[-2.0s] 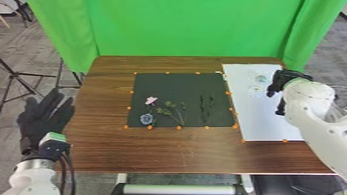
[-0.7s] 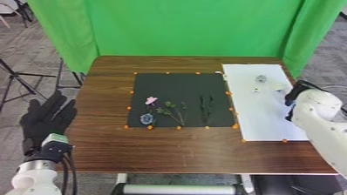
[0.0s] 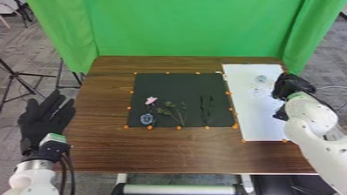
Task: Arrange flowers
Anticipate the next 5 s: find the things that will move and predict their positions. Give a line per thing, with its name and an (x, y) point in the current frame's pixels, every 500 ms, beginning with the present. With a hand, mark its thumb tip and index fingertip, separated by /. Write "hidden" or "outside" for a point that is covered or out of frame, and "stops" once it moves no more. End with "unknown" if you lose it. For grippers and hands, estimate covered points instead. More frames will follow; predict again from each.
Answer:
light blue flower: hidden (200, 81) (171, 95) (163, 102) (164, 105) stops
white flower with dark centre: (256, 89) hidden (256, 89) (256, 89) (256, 89) (256, 89) (256, 89) (256, 89) hidden (242, 82) (185, 84)
left hand: (32, 100)/(56, 90) (34, 100)/(58, 91) (37, 98)/(61, 90) (35, 96)/(59, 89) (33, 97)/(57, 89) (30, 98)/(55, 89) (27, 98)/(55, 87) (31, 97)/(58, 86) (31, 98)/(59, 86) (32, 99)/(60, 87) (39, 95)/(67, 86)
right hand: (274, 97)/(274, 93) (201, 82)/(198, 76) (173, 95)/(170, 89) (166, 102)/(161, 95) (169, 98)/(165, 87) (204, 93)/(203, 80) (252, 93)/(255, 81) (253, 98)/(254, 89) (251, 95)/(249, 91) (243, 84)/(240, 80) (188, 86)/(183, 80)

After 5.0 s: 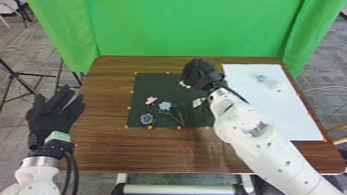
white flower with dark centre: (185, 84) (175, 96) (177, 97) (179, 101) (180, 105) (181, 108) stops
cream carnation flower: (277, 87) (277, 87) (277, 87) (277, 87) hidden hidden (277, 87) (277, 87) (272, 86) (245, 82) (231, 83)
left hand: (39, 95)/(67, 86) (42, 95)/(69, 85) (43, 94)/(67, 85) (42, 95)/(63, 85) (39, 96)/(62, 86) (37, 98)/(61, 88) (35, 99)/(60, 89) (35, 99)/(60, 89) (37, 99)/(61, 90) (40, 100)/(64, 91) (44, 98)/(68, 89)
right hand: (188, 86)/(183, 80) (176, 96)/(172, 91) (178, 98)/(174, 93) (186, 96)/(183, 90) (203, 86)/(204, 77) (219, 77)/(224, 64) (251, 76)/(255, 66) (269, 86)/(271, 79) (268, 95)/(268, 89) (247, 89)/(249, 81) (235, 90)/(236, 81)

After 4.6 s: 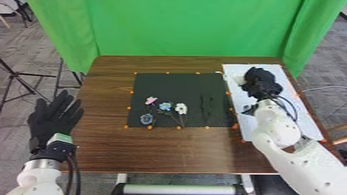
cream carnation flower: (240, 81) (229, 84) (218, 88) (208, 91) (208, 96) stops
grey-blue round flower: hidden hidden hidden (261, 79) (261, 79) (261, 79) (261, 79) hidden (253, 83) (234, 94) (222, 103)
left hand: (41, 100)/(65, 91) (45, 98)/(68, 89) (49, 96)/(72, 87) (53, 94)/(75, 84) (50, 94)/(73, 84) (55, 94)/(77, 85) (67, 92)/(88, 83) (70, 92)/(92, 83) (63, 90)/(86, 83) (59, 90)/(83, 82) (56, 90)/(82, 82)
right hand: (243, 88)/(245, 79) (233, 90)/(234, 81) (223, 92)/(223, 83) (213, 95)/(211, 86) (214, 100)/(213, 82) (234, 89)/(234, 73) (265, 82)/(261, 77) (261, 86)/(257, 81) (255, 87)/(253, 81) (236, 97)/(234, 91) (228, 96)/(228, 87)

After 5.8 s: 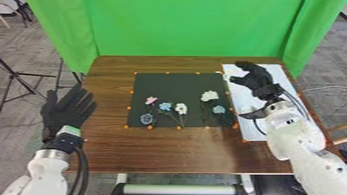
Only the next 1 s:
left hand: (51, 91)/(79, 84) (36, 89)/(66, 77) (35, 90)/(63, 80)
right hand: (230, 79)/(236, 64) (237, 78)/(236, 70) (236, 80)/(235, 72)

